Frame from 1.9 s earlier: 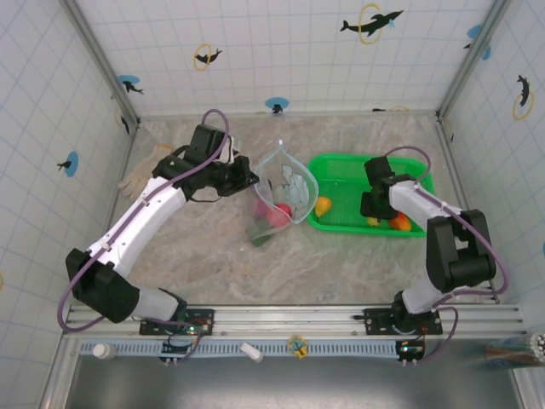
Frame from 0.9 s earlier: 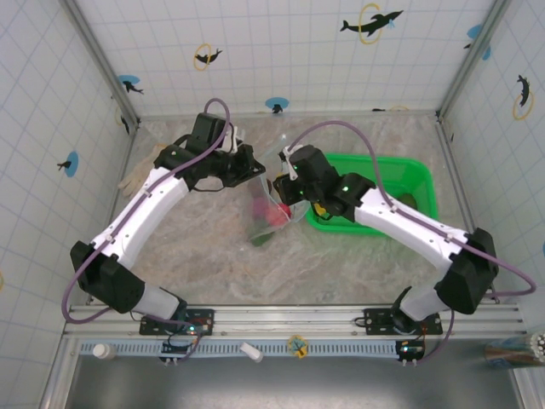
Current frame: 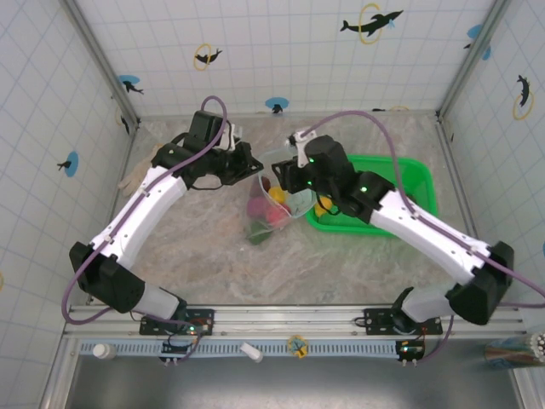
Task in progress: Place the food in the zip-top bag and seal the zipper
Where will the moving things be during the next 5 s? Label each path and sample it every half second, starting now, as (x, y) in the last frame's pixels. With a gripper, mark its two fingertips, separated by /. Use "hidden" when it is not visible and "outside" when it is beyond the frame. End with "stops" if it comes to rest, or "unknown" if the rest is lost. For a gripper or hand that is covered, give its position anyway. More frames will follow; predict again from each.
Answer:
red-orange mango: hidden (398, 220) (398, 220) (393, 217) (382, 197) (357, 169) (309, 159) (279, 186) (271, 198) (263, 210) (263, 212)
robot's right gripper: (274, 167)/(293, 161) (351, 166)/(373, 168) (391, 207)/(417, 216) (383, 216)/(398, 222) (380, 209)/(390, 213) (348, 159)/(359, 161) (297, 162)/(307, 160) (274, 192)/(284, 189) (257, 187)/(275, 183) (280, 178)/(295, 176) (354, 173)/(369, 177)

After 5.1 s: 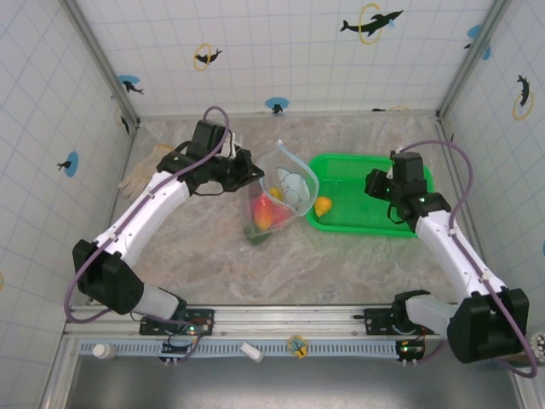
dark green avocado: hidden (409, 205) (403, 204) (374, 191) (348, 176) (307, 179) (281, 189) (281, 195) (286, 200) stops
robot's left gripper: (263, 174)/(263, 174) (263, 181)/(263, 181) (262, 186)/(262, 186) (262, 186)/(262, 186) (261, 183)/(261, 183) (262, 177)/(262, 177) (262, 171)/(262, 171) (260, 170)/(260, 170) (260, 170)/(260, 170) (258, 171)/(258, 171) (256, 173)/(256, 173)
robot's right gripper: (367, 177)/(385, 183) (396, 188)/(419, 196) (390, 197)/(411, 204) (382, 186)/(395, 192) (336, 171)/(351, 173) (288, 165)/(302, 163) (266, 187)/(279, 185) (256, 181)/(274, 179) (258, 179)/(273, 178) (278, 162)/(288, 161) (341, 168)/(360, 173)

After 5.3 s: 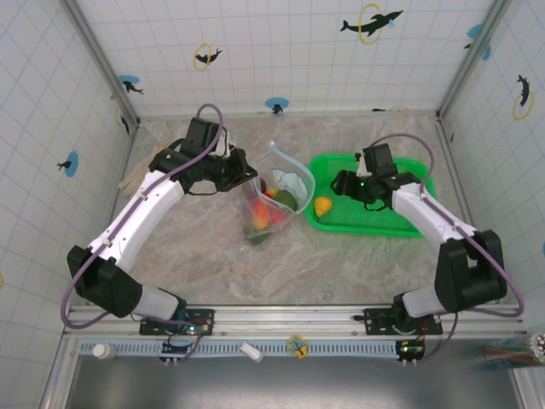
orange-yellow pear: (323, 206) (322, 206) (326, 199) (328, 175) (309, 154) (269, 179) (261, 184) (254, 189) (248, 193) (245, 194) (242, 194)
robot's left gripper: (256, 174)/(256, 174) (254, 175)/(254, 175) (254, 175)/(254, 175) (258, 170)/(258, 170) (259, 170)/(259, 170) (257, 169)/(257, 169) (257, 169)/(257, 169) (256, 169)/(256, 169) (250, 169)/(250, 169) (240, 169)/(240, 169) (241, 173)/(241, 173)
robot's right gripper: (332, 185)/(351, 191) (313, 206)/(331, 211) (314, 204)/(326, 206) (332, 175)/(346, 177) (295, 154)/(308, 150) (264, 187)/(276, 181) (256, 188)/(270, 185) (259, 185)/(275, 182) (287, 167)/(297, 165) (339, 200)/(350, 201) (364, 247)/(384, 250)

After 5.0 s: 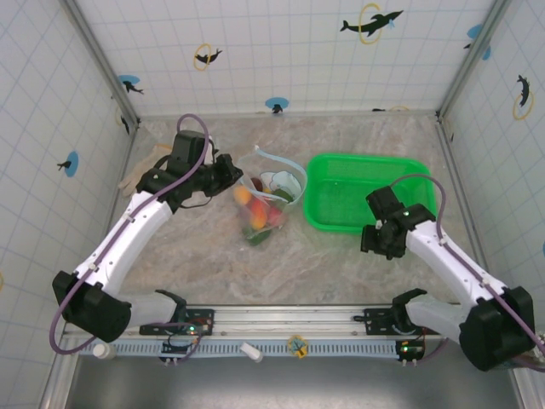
clear zip-top bag: (269, 194) (270, 194) (272, 193) (270, 193) (272, 194) (273, 194) (274, 194) (276, 195) (282, 202) (283, 201) (287, 208)
red-orange mango: (257, 214) (258, 214) (258, 214) (259, 214) (261, 215) (261, 215) (264, 215) (273, 220) (277, 223) (284, 221) (290, 230)
orange-yellow pear: (242, 194) (244, 194) (246, 193) (247, 194) (245, 198) (247, 197) (248, 197) (253, 200) (261, 202) (259, 205) (263, 213)
green plastic basket: (370, 195) (370, 158) (372, 151) stops
red apple: (272, 216) (273, 216) (275, 216) (276, 216) (276, 216) (278, 216) (280, 213) (285, 208) (292, 211) (291, 201) (292, 209)
purple onion: (250, 210) (250, 210) (250, 210) (250, 210) (250, 211) (251, 211) (254, 212) (263, 216) (270, 217) (271, 213) (276, 221)
dark maroon fruit: (253, 187) (254, 187) (255, 187) (255, 187) (254, 188) (255, 189) (254, 190) (257, 193) (261, 191) (248, 192) (253, 202)
green pepper: (256, 233) (256, 233) (256, 233) (256, 233) (259, 235) (260, 235) (263, 234) (277, 232) (285, 227) (291, 213) (295, 219)
robot's left gripper: (241, 173)/(241, 173) (245, 176)/(245, 176) (253, 173)/(253, 173) (257, 173)/(257, 173) (254, 175)/(254, 175) (259, 175)/(259, 175) (264, 177)/(264, 177) (273, 172)/(278, 168) (238, 162)/(251, 163) (224, 162)/(239, 168) (234, 178)/(248, 193)
robot's right gripper: (364, 246)/(384, 250) (353, 186)/(375, 193) (284, 154)/(304, 155) (272, 159)/(282, 157) (286, 152)/(303, 148) (294, 166)/(316, 166) (280, 155)/(281, 155) (268, 163)/(269, 163) (281, 169)/(282, 169) (274, 158)/(275, 158) (274, 173)/(274, 173)

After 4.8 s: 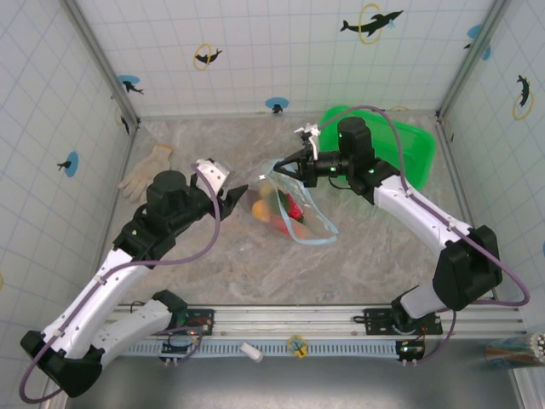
clear zip-top bag: (285, 206) (289, 211) (288, 213) (289, 206) (284, 208) (281, 209) (280, 210) (277, 211) (272, 218) (267, 221) (265, 222)
yellow lemon: (267, 191) (271, 197) (270, 200) (264, 204) (256, 211) (253, 215) (252, 216) (251, 216) (247, 217) (241, 215) (239, 216)
red-orange mango: (288, 227) (292, 233) (294, 234) (296, 230) (293, 228) (291, 227) (291, 227) (291, 227) (281, 238) (272, 242) (269, 242)
dark green avocado: (278, 203) (279, 210) (281, 213) (288, 211) (299, 209) (302, 209) (300, 210) (298, 209) (296, 224) (291, 230) (289, 231)
orange-yellow pear: (262, 210) (264, 217) (265, 218) (267, 220) (267, 221) (267, 222) (267, 224) (264, 224) (254, 227) (244, 228) (241, 228)
red apple: (292, 207) (292, 212) (292, 213) (291, 205) (280, 205) (276, 205) (275, 205) (274, 205) (273, 215) (268, 217) (266, 218)
purple onion: (274, 218) (278, 224) (277, 226) (274, 230) (271, 234) (270, 235) (270, 236) (269, 236) (258, 242) (249, 242) (247, 243)
dark maroon fruit: (251, 199) (254, 205) (252, 210) (250, 218) (247, 229) (245, 233) (245, 235) (244, 234) (234, 234) (225, 231) (224, 231)
green pepper: (294, 217) (295, 221) (296, 222) (298, 219) (295, 222) (295, 224) (295, 224) (293, 224) (284, 236) (276, 239) (275, 240)
robot's left gripper: (231, 172)/(246, 186) (242, 182)/(253, 197) (256, 184)/(258, 187) (260, 179)/(260, 179) (263, 186)/(263, 186) (264, 192)/(264, 192) (263, 194)/(263, 194) (259, 196)/(259, 196) (249, 189)/(249, 189) (235, 188)/(235, 188) (231, 188)/(231, 188)
robot's right gripper: (274, 167)/(275, 167) (273, 176)/(273, 175) (271, 178)/(271, 178) (279, 167)/(284, 161) (271, 169)/(273, 155) (265, 189)/(265, 176) (262, 191)/(262, 186) (262, 193)/(262, 190) (276, 191)/(276, 188) (301, 206)/(302, 203) (322, 213)/(324, 211)

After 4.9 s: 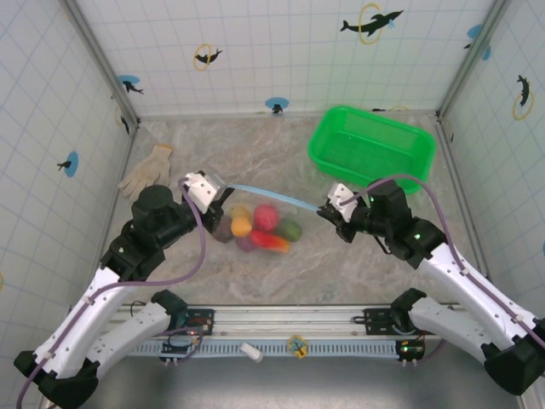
clear zip-top bag: (265, 221) (265, 228) (279, 244) (275, 228) (272, 215) (267, 209) stops
yellow lemon: (239, 215) (240, 222) (260, 247) (257, 241) (255, 232) (250, 222) stops
red-orange mango: (269, 241) (271, 247) (295, 263) (289, 242) (286, 225) (285, 214) stops
dark green avocado: (289, 230) (290, 235) (312, 245) (303, 228) (297, 214) (287, 199) stops
orange-yellow pear: (241, 227) (242, 234) (263, 258) (258, 234) (250, 214) (247, 204) stops
red apple: (266, 217) (267, 222) (286, 241) (279, 232) (274, 222) (269, 211) stops
purple onion: (247, 241) (249, 248) (278, 270) (277, 257) (275, 245) (268, 234) stops
dark maroon fruit: (224, 229) (223, 237) (248, 267) (248, 258) (246, 246) (239, 233) stops
green pepper: (274, 239) (276, 245) (301, 263) (300, 252) (298, 242) (292, 232) stops
robot's left gripper: (232, 187)/(232, 187) (229, 196)/(229, 196) (234, 220)/(234, 220) (227, 201)/(227, 201) (229, 188)/(229, 188) (221, 187)/(235, 183) (171, 201)/(200, 192) (156, 230)/(185, 222) (158, 216)/(186, 210) stops
robot's right gripper: (319, 212)/(320, 210) (331, 220)/(333, 217) (337, 218)/(338, 216) (323, 192)/(337, 179) (331, 186)/(346, 179) (326, 200)/(354, 190) (340, 212)/(370, 203) (365, 224)/(395, 223) (385, 216)/(414, 223) (375, 211)/(404, 214) (375, 211)/(404, 214)

